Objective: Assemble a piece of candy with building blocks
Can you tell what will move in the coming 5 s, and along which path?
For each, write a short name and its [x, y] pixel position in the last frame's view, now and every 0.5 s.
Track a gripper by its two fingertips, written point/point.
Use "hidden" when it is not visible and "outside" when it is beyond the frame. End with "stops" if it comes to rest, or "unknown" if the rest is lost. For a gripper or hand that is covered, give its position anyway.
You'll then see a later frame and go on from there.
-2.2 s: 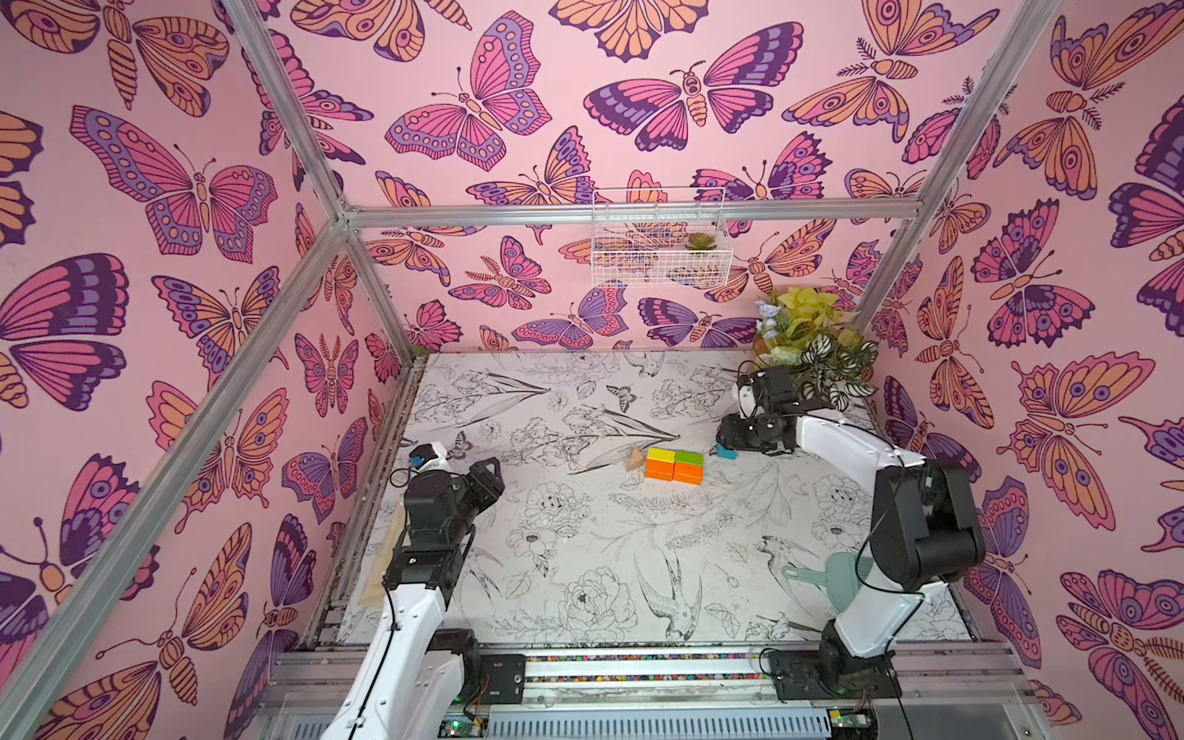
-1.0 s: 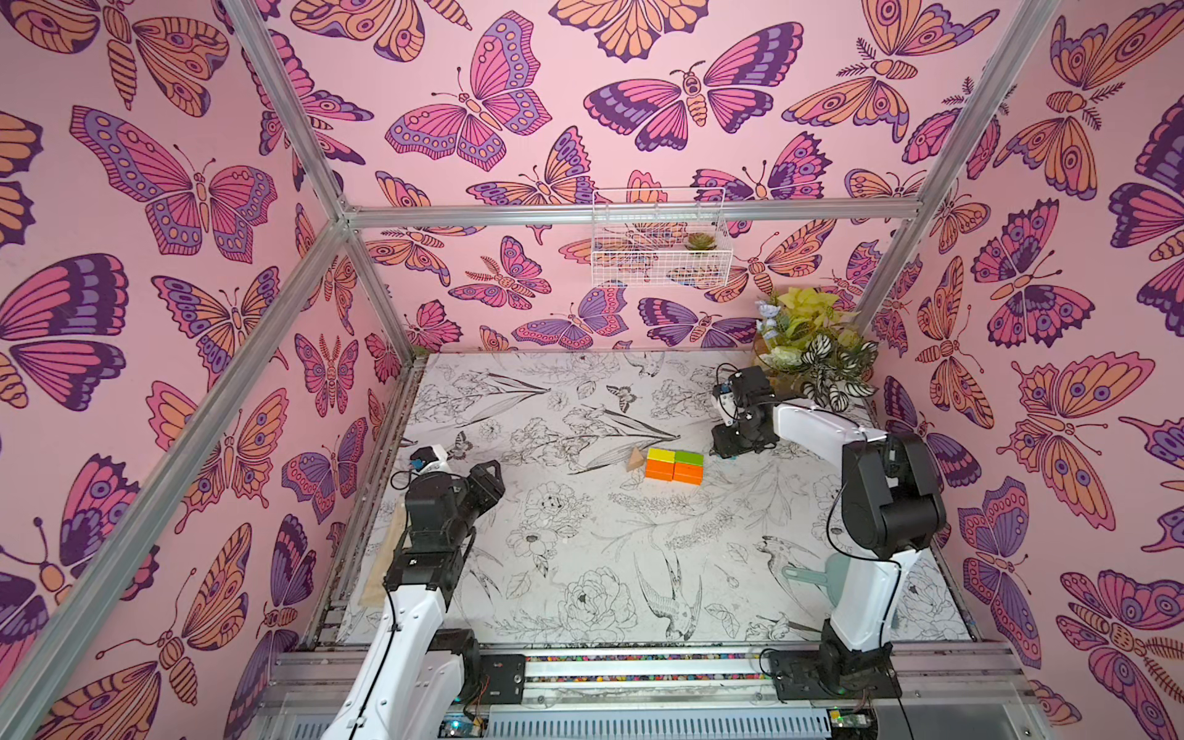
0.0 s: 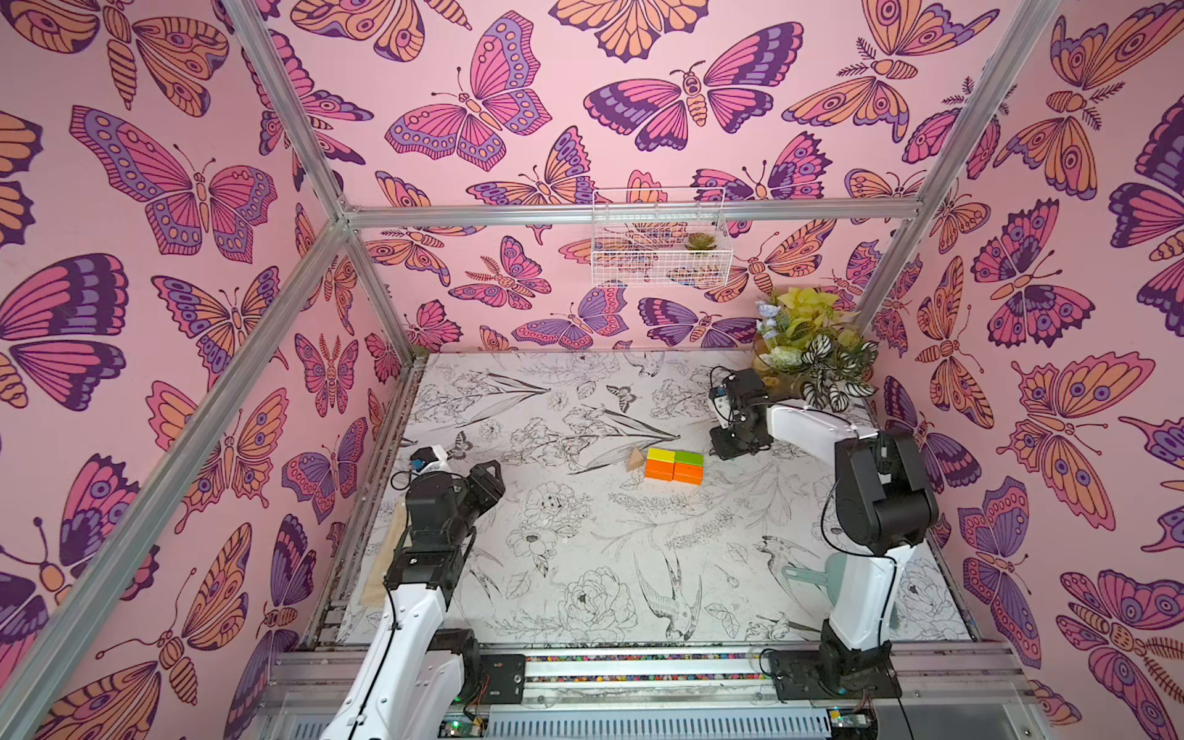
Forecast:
robot's right gripper: [715, 451]/[729, 447] [715, 450]/[727, 447] [716, 463]/[729, 461] [713, 468]/[726, 468] [709, 466]/[722, 466] [708, 468]/[720, 468] [705, 467]/[721, 467] [718, 438]/[732, 438] [730, 456]/[730, 456] [726, 474]/[727, 474] [721, 474]/[722, 474]

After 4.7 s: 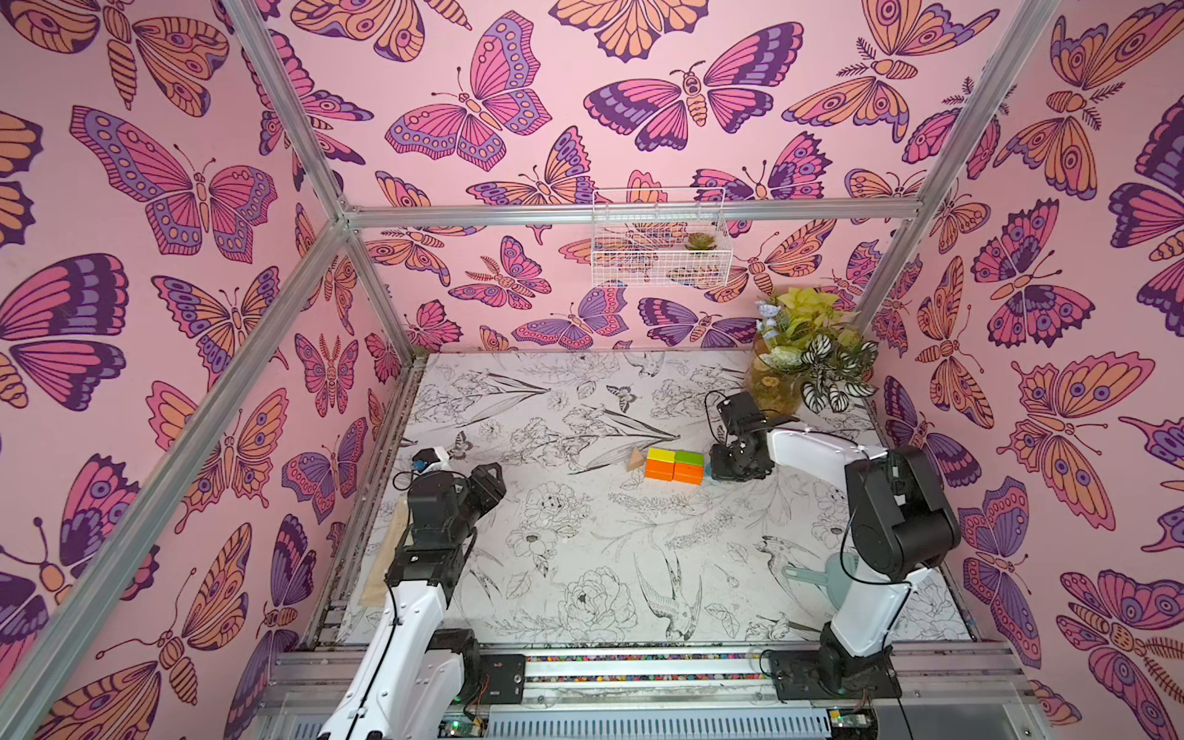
robot's left gripper: [477, 482]/[498, 466] [477, 482]/[498, 466] [477, 483]/[498, 466] [477, 483]/[498, 466] [478, 484]/[498, 467] [478, 484]/[498, 467] [478, 484]/[498, 467] [478, 484]/[498, 467] [478, 484]/[499, 467] [446, 441]/[487, 426] [452, 461]/[498, 455]
robot's right gripper: [723, 474]/[724, 474] [722, 472]/[723, 472] [719, 472]/[719, 472] [725, 470]/[726, 470] [714, 458]/[727, 460] [709, 453]/[723, 455] [708, 456]/[721, 458] [705, 455]/[716, 457] [712, 451]/[726, 453] [768, 407]/[804, 412] [774, 443]/[824, 447]

